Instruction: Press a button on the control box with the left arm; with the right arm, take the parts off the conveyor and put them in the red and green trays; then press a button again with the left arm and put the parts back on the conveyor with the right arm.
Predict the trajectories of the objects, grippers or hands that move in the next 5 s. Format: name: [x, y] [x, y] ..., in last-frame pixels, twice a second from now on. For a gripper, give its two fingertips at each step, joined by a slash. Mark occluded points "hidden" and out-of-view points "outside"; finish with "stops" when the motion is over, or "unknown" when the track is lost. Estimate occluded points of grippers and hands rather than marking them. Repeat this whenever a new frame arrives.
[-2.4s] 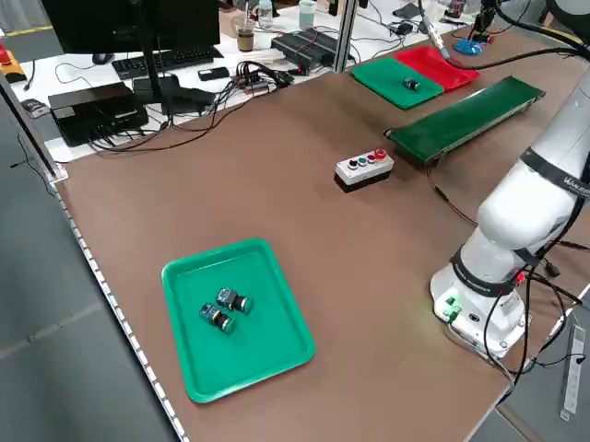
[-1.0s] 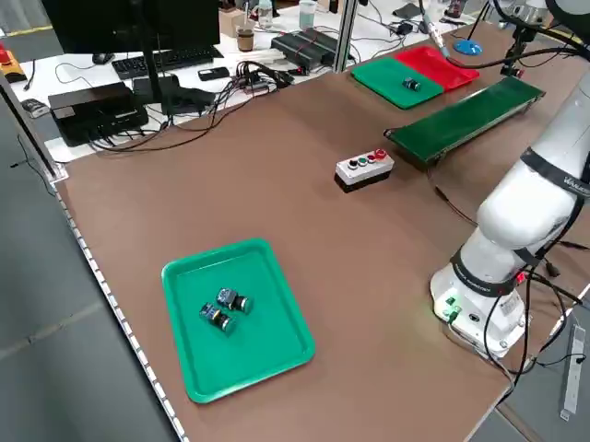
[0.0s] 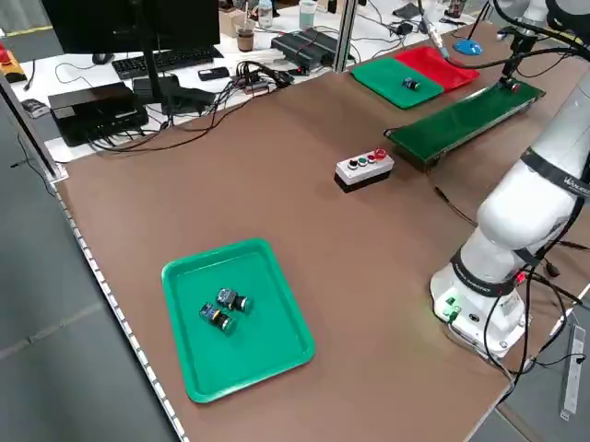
black robot gripper: [502, 83]/[509, 86] [489, 67]/[498, 69] [475, 51]/[486, 51] [461, 41]/[474, 40] [440, 54]/[453, 53] [419, 67]/[433, 65] [410, 74]/[423, 73] [408, 78]/[421, 78] [406, 82]/[418, 84] stops

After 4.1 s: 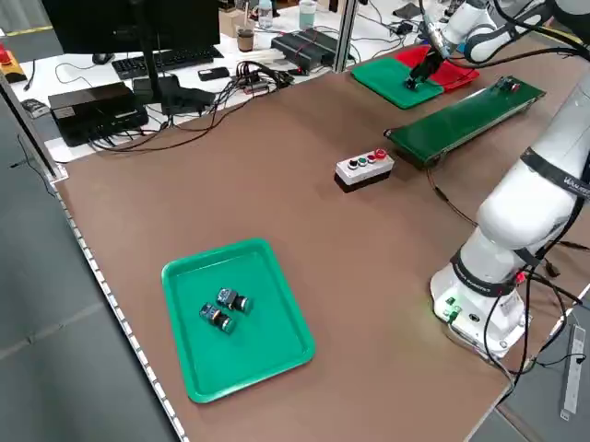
green push-button part: [412, 84] [412, 84] [412, 84] [412, 84] [412, 84] [412, 84] [412, 84] [412, 84] [418, 80] [428, 73] [438, 65]
black robot gripper: [406, 83]/[418, 85] [406, 83]/[417, 85] [406, 83]/[416, 85] [406, 83]/[416, 85] [406, 83]/[416, 85] [406, 83]/[415, 85] [406, 83]/[414, 85] [406, 82]/[413, 85] [412, 78]/[419, 81] [422, 71]/[429, 74] [433, 64]/[439, 67]

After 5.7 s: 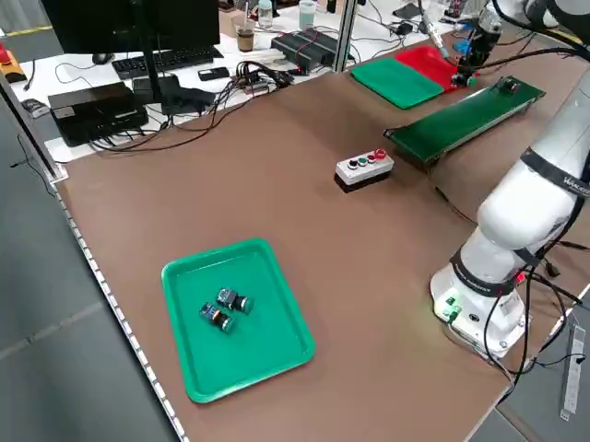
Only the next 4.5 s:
green push-button part: [463, 80] [462, 94] [461, 108] [461, 114] stops
black robot gripper: [457, 80]/[464, 82] [456, 94]/[463, 96] [456, 107]/[463, 110] [454, 109]/[463, 111] [450, 104]/[462, 103] [447, 99]/[462, 96] outside outside outside outside

